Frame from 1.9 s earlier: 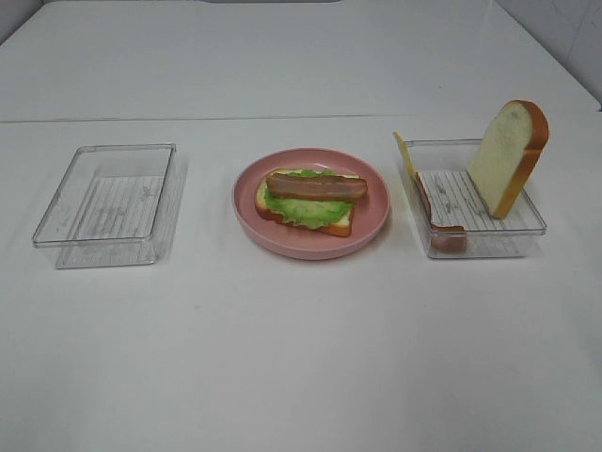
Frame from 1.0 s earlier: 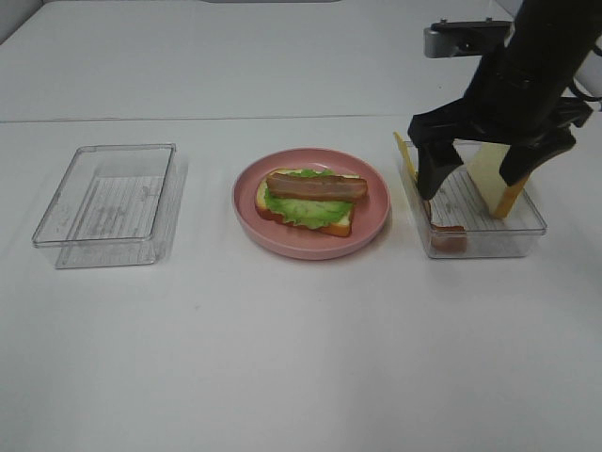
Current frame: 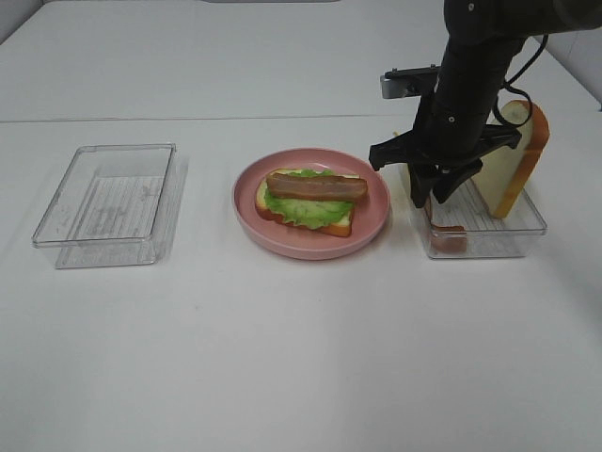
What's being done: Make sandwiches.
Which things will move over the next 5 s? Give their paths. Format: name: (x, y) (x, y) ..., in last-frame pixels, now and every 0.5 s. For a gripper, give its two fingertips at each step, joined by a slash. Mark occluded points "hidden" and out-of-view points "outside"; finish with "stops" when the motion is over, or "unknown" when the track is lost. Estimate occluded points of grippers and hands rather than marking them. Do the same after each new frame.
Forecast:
bacon strip: (435, 215) (394, 171) (354, 128) (327, 143) (303, 167) (294, 184) (303, 191) stops
black robot gripper: (419, 207)/(440, 202) (386, 156)/(400, 153) (353, 105)/(360, 104) (336, 123)/(341, 122) (321, 152)/(326, 150) (310, 175)/(337, 165) (309, 182)/(380, 156) (349, 120)/(429, 95) (383, 86)/(469, 64) (380, 129)/(459, 110) (370, 172)/(441, 155)

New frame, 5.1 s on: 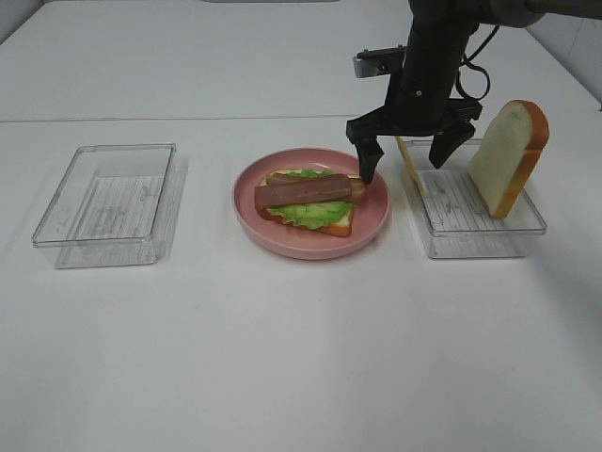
yellow cheese slice: (409, 166) (410, 166) (412, 167) (414, 168) (416, 168) (415, 168) (419, 169) (419, 158) (409, 117) (364, 89) (286, 126)
black robot gripper: (367, 184)/(436, 168) (387, 174)/(434, 164) (394, 178)/(432, 169) (401, 182)/(430, 175) (407, 182)/(429, 176) (408, 172)/(432, 166) (414, 171)/(428, 168) (419, 160)/(425, 157) (412, 118)/(418, 115) (368, 89)/(374, 86) (290, 126)/(297, 123)

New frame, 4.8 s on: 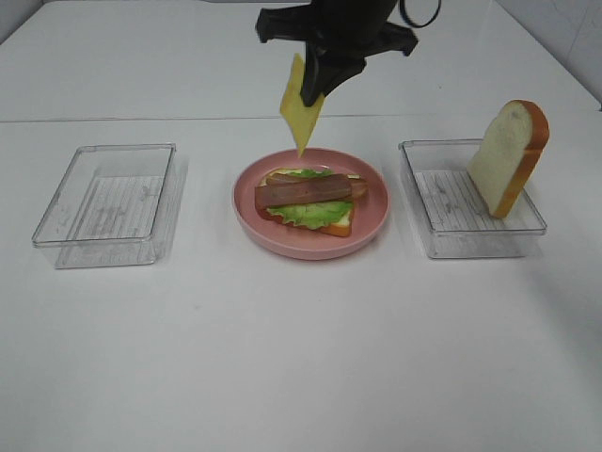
yellow cheese slice: (302, 105) (263, 158) (284, 180) (303, 180) (313, 186) stops
black robot gripper: (307, 105)/(313, 102) (266, 158)/(273, 155) (294, 179)/(300, 175) (313, 178)/(331, 169) (312, 186)/(367, 160) (356, 112)/(428, 86) (453, 61)/(533, 52) (505, 71)/(584, 76) (484, 122)/(554, 130) (477, 145)/(542, 152) (498, 140)/(524, 141)

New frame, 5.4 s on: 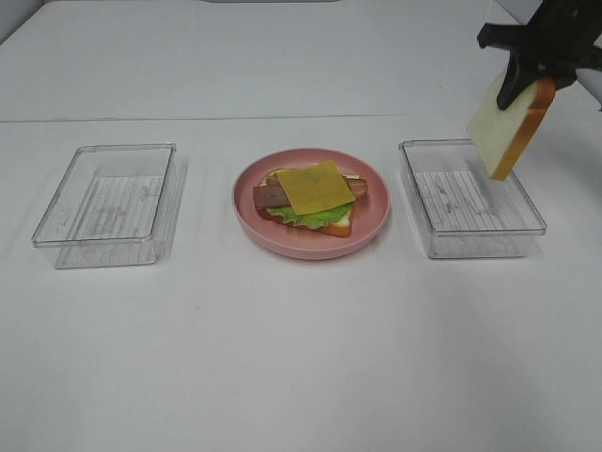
white bread slice: (511, 119) (413, 112) (315, 105) (284, 154) (290, 174) (296, 185) (300, 191) stops
black robot gripper: (501, 109)/(528, 111) (404, 102)/(430, 104) (307, 95)/(333, 97) (278, 142)/(303, 142) (287, 163)/(312, 161) (303, 164)/(349, 158) (340, 137)/(403, 122) (415, 83)/(495, 58) (484, 66)/(583, 40) outside outside

